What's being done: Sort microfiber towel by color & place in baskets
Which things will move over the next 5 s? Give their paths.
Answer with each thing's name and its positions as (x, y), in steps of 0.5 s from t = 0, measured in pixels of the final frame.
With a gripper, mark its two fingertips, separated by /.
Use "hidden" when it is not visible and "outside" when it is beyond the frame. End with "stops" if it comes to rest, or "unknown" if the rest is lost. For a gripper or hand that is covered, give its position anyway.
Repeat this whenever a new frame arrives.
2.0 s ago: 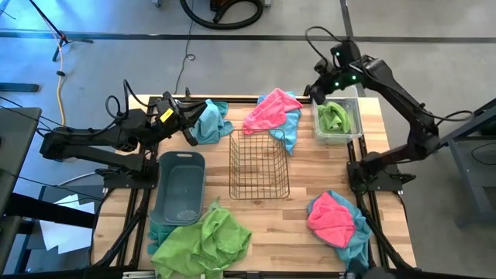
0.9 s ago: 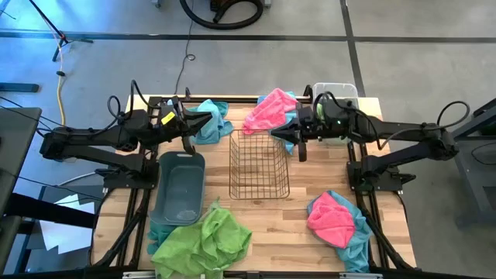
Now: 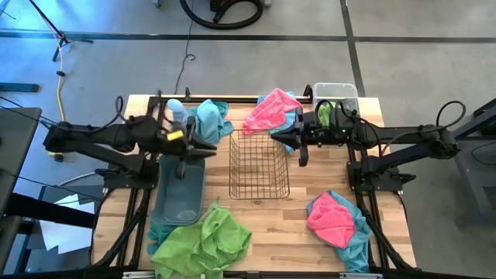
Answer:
green microfiber towel: (223, 238) (223, 238) (223, 238) (223, 238) (224, 235) (227, 214) (229, 194) (233, 174) (241, 154) (249, 135) (255, 130)
robot's left gripper: (217, 151)/(217, 155) (223, 193)/(218, 206) (226, 217)/(224, 231) (224, 216)/(223, 229) (221, 217)/(221, 229) (222, 217)/(222, 218) (224, 177)/(224, 177) (235, 151)/(235, 151) (241, 130)/(241, 130) (247, 106)/(247, 106) (261, 113)/(261, 113)
robot's right gripper: (271, 136)/(271, 136) (284, 135)/(284, 135) (295, 136)/(295, 136) (295, 138)/(295, 138) (294, 139)/(294, 139) (294, 138)/(294, 138) (296, 135)/(296, 135) (295, 134)/(295, 134) (293, 118)/(293, 117) (276, 126)/(278, 112) (263, 135)/(267, 116)

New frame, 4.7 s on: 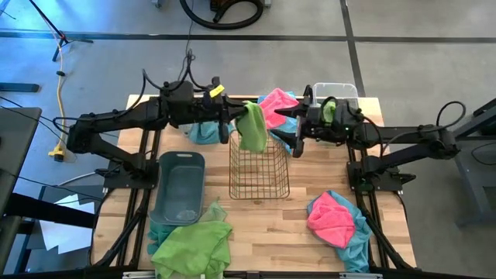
green microfiber towel: (252, 127) (256, 133) (259, 134) (276, 121) (305, 112) (306, 117) (308, 110) (324, 90) (336, 83) (338, 98) (336, 110)
robot's left gripper: (252, 108)/(252, 108) (263, 114)/(263, 114) (262, 109)/(262, 110) (245, 108)/(247, 120) (231, 123)/(231, 134) (230, 118)/(230, 130) (230, 118)/(230, 130) (228, 116)/(228, 128) stops
robot's right gripper: (270, 131)/(274, 112) (260, 136)/(263, 117) (260, 133)/(260, 131) (281, 115)/(281, 115) (313, 111)/(313, 111) (312, 116)/(312, 116) (306, 103)/(306, 103) (317, 78)/(317, 78) (343, 64)/(343, 64) (342, 78)/(342, 78) (338, 101)/(338, 101)

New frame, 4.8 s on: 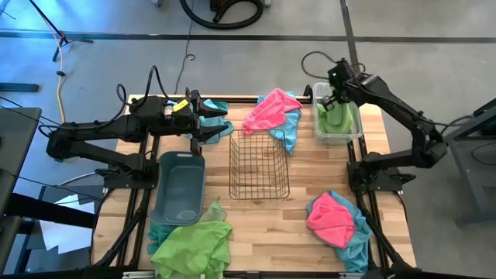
green microfiber towel: (336, 109) (334, 112) (332, 114) (336, 114) (335, 115) (333, 116) (333, 116) (332, 115) (332, 115) (331, 115) (324, 115)
robot's right gripper: (340, 95)/(340, 95) (338, 112)/(338, 112) (335, 117)/(335, 117) (332, 120)/(332, 119) (331, 119)/(332, 115) (336, 119)/(341, 107) (336, 113)/(342, 101) (327, 102)/(336, 96) (325, 94)/(326, 94) (314, 96)/(314, 96) (318, 84)/(318, 84)

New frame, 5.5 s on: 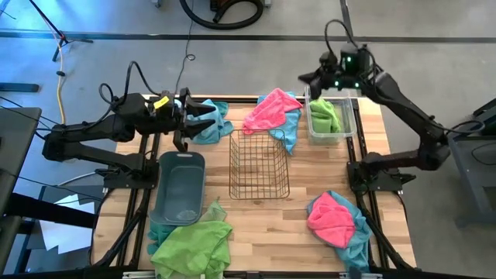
robot's left gripper: (216, 110)/(215, 121) (217, 128)/(213, 138) (213, 162)/(208, 174) (212, 171)/(208, 183) (223, 191)/(219, 205) (217, 210)/(213, 224) (197, 241)/(192, 254) (193, 246)/(184, 264) (190, 247)/(182, 265) (192, 239)/(186, 256) (189, 239)/(185, 252)
robot's right gripper: (297, 80)/(297, 80) (270, 141)/(270, 141) (270, 145)/(270, 145) (272, 151)/(272, 151) (273, 156)/(273, 156) (272, 159)/(272, 159) (271, 156)/(271, 156) (271, 154)/(271, 154) (271, 156)/(271, 156) stops

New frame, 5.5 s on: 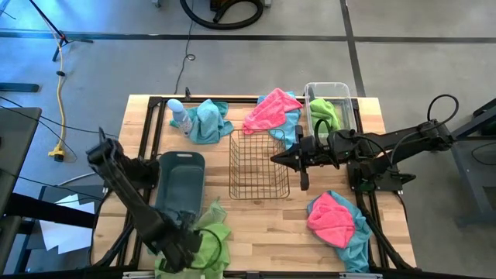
green microfiber towel: (195, 251) (198, 215) (201, 179) (205, 143) (226, 153) (226, 146) (227, 148) (232, 145) (242, 143) (250, 142) (246, 144)
robot's left gripper: (186, 244)/(186, 244) (188, 216)/(188, 216) (193, 165)/(193, 165) (193, 130)/(193, 130) (212, 134)/(212, 134) (215, 133)/(215, 133) (215, 131)/(215, 131) (225, 129)/(225, 129) (235, 129)/(235, 129) (243, 125)/(243, 125) (244, 126)/(244, 126)
robot's right gripper: (271, 159)/(271, 159) (270, 152)/(270, 152) (270, 148)/(270, 148) (272, 142)/(272, 142) (274, 148)/(274, 148) (273, 148)/(273, 148) (271, 140)/(271, 140) (270, 134)/(270, 131) (269, 138)/(269, 120) (259, 136)/(261, 117) (250, 144)/(250, 125)

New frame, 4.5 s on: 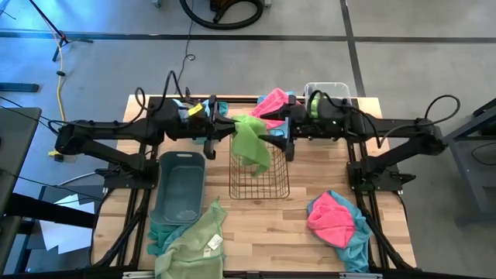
green microfiber towel: (250, 142) (246, 144) (243, 146) (244, 148) (249, 147) (277, 137) (305, 124) (318, 97) (326, 92) (327, 110) (327, 114)
robot's left gripper: (243, 125)/(243, 125) (244, 126)/(244, 126) (244, 127)/(244, 127) (244, 126)/(244, 128) (241, 125)/(241, 134) (220, 120)/(220, 131) (221, 120)/(221, 131) (221, 115)/(222, 126) stops
robot's right gripper: (259, 136)/(261, 117) (250, 144)/(250, 125) (242, 144)/(242, 126) (242, 138)/(242, 137) (246, 139)/(246, 139) (278, 124)/(278, 124) (311, 125)/(311, 125) (322, 76)/(322, 76) (331, 72)/(331, 72) (330, 106)/(330, 106) (332, 118)/(332, 118)

